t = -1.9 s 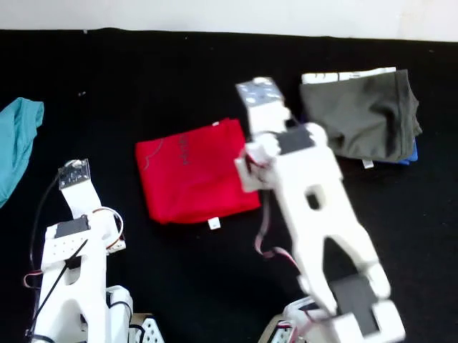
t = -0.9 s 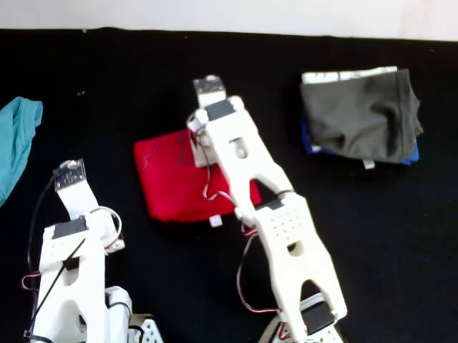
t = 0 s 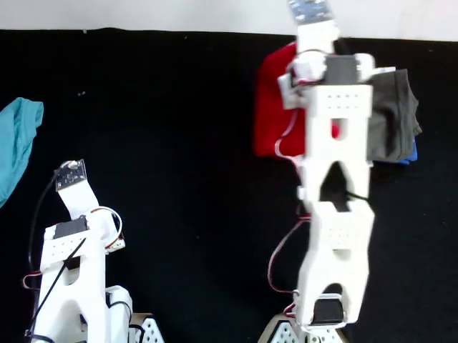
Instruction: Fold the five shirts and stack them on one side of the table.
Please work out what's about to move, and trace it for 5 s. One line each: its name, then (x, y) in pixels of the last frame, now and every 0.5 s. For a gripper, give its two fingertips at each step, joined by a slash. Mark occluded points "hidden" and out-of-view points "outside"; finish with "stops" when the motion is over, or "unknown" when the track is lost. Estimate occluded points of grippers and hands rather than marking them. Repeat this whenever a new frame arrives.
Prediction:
red shirt: (306, 102) (325, 103) (345, 105) (361, 106) (363, 107) (368, 107) stops
right gripper: (303, 51)/(312, 50) (334, 53)/(343, 52) (365, 54)/(374, 53) (392, 56)/(400, 56) (397, 67)/(408, 67) (398, 71)/(416, 72) (391, 54)/(415, 55) (351, 64)/(374, 63) (302, 153)/(317, 150) (289, 221)/(299, 218) (289, 235)/(298, 232)

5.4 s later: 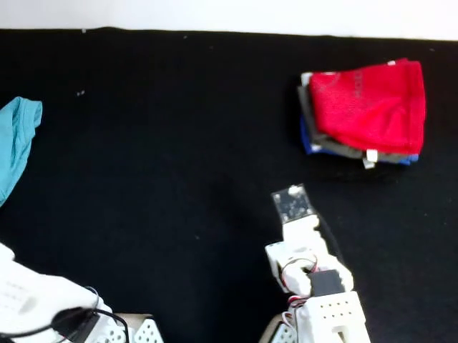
turquoise T-shirt: (13, 146) (13, 146) (36, 148) (68, 157) (123, 193) (133, 220) (129, 222) (128, 220) (138, 209) (134, 209) (138, 204)
left gripper: outside outside outside (48, 79)/(57, 77) (22, 107)/(32, 105) (30, 167)/(37, 164) (26, 175)/(34, 172) (28, 180)/(35, 177) (45, 172)/(52, 169) (35, 152)/(42, 149) (37, 157)/(45, 154)
right gripper: (289, 236)/(298, 233) (289, 236)/(298, 233) (289, 236)/(298, 233) (289, 236)/(298, 233) (286, 235)/(296, 231) (265, 228)/(279, 220) (223, 219)/(238, 208) (195, 197)/(210, 186) (217, 143)/(227, 137) (196, 159)/(214, 148) (185, 173)/(197, 164)

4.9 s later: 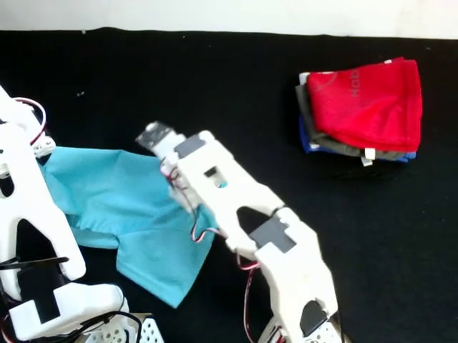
turquoise T-shirt: (134, 210) (156, 179) (164, 169) stops
left gripper: (36, 153)/(43, 150) (44, 172)/(52, 169) (47, 189)/(72, 181) (40, 223)/(67, 217) (48, 235)/(71, 230) (49, 236)/(72, 233) (51, 234)/(74, 231) (50, 232)/(73, 228) (59, 228)/(81, 224) (62, 223)/(75, 219) (62, 220)/(71, 217)
right gripper: (177, 186)/(189, 177) (219, 121)/(228, 115) (237, 106)/(253, 97) (214, 146)/(233, 133) (213, 187)/(231, 174) (216, 201)/(233, 189) stops

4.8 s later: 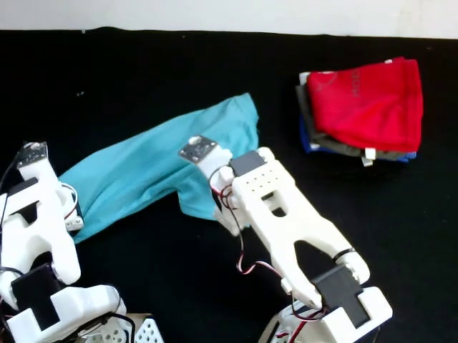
turquoise T-shirt: (161, 169) (161, 170) (161, 168) (160, 164) (173, 142) (190, 127) (207, 115) (221, 155) (240, 204) (179, 173) (174, 160)
left gripper: (63, 220)/(72, 217) (62, 221)/(70, 217) (58, 213)/(66, 210) (52, 191)/(59, 189) (28, 147)/(36, 143) (12, 128)/(17, 125) (0, 117)/(0, 114) (0, 142)/(0, 139) (0, 174)/(0, 169) (28, 118)/(36, 114) (32, 104)/(39, 100)
right gripper: (216, 201)/(232, 189) (218, 199)/(229, 192) (229, 180)/(237, 175) (254, 134)/(262, 130) (303, 53)/(313, 50) (345, 20)/(356, 18) (384, 0)/(396, 0) (417, 33)/(425, 32) (455, 74)/(457, 73) (288, 33)/(297, 29) (257, 31)/(266, 27)

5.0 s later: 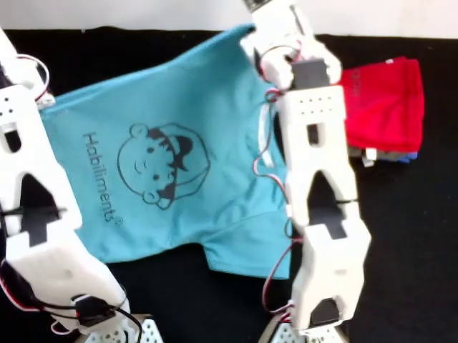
turquoise T-shirt: (174, 160) (178, 178) (183, 196) (186, 205) (188, 209) (190, 212) (186, 206) (181, 201) (177, 201) stops
left gripper: (32, 104)/(39, 100) (46, 150)/(53, 147) (60, 196)/(67, 193) (65, 209)/(74, 206) (64, 200)/(76, 197) (63, 191)/(77, 188) (59, 181)/(72, 178) (53, 171)/(65, 168) (43, 173)/(54, 169) (55, 207)/(66, 203) (63, 218)/(73, 215)
right gripper: (257, 31)/(266, 27) (267, 99)/(276, 96) (277, 168)/(286, 165) (278, 190)/(288, 186) (273, 183)/(286, 177) (268, 175)/(283, 167) (257, 162)/(269, 156) (249, 150)/(259, 146) (246, 158)/(259, 152) (229, 206)/(247, 194) (211, 239)/(225, 225)

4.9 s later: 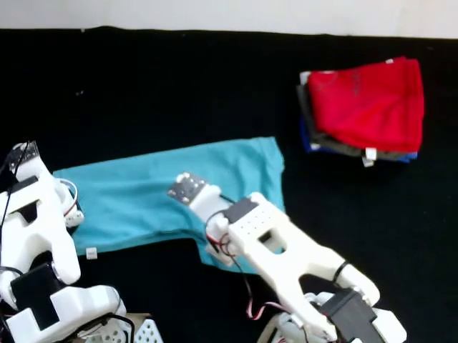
right gripper: (213, 240)/(228, 226) (202, 233)/(213, 219) (238, 208)/(246, 202) (201, 238)/(210, 225) (193, 241)/(203, 226) (193, 237)/(204, 220) (192, 233)/(204, 215) (203, 235)/(212, 221) (213, 236)/(221, 227) (218, 230)/(224, 223) (215, 219)/(222, 212)

